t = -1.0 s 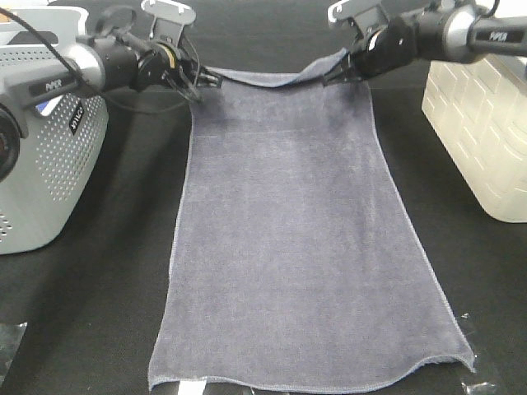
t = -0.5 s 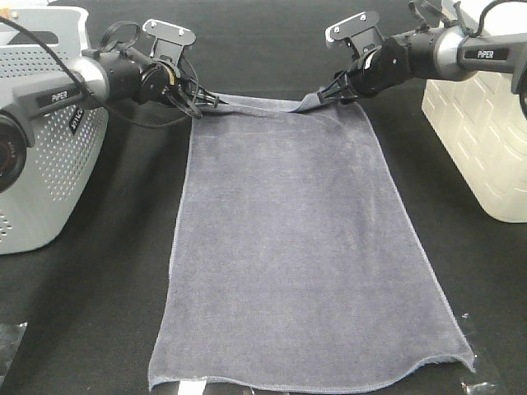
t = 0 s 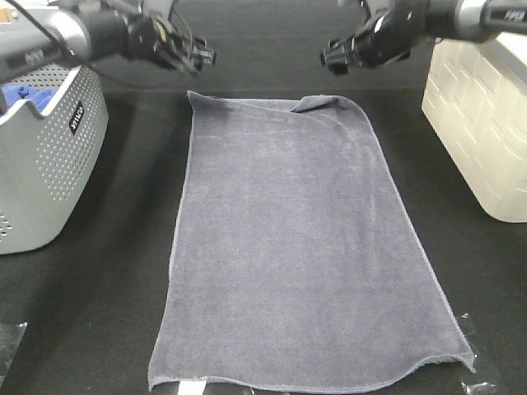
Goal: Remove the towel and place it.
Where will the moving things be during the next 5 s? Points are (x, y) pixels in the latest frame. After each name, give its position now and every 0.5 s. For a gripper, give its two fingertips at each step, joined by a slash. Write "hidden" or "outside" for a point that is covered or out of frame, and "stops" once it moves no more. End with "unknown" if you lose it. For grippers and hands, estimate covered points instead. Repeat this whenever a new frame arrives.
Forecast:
right gripper: (322, 57)/(337, 72) (352, 49)/(385, 57) (381, 42)/(433, 42) (423, 60)/(482, 55) (501, 164)/(525, 163) outside outside outside outside outside outside

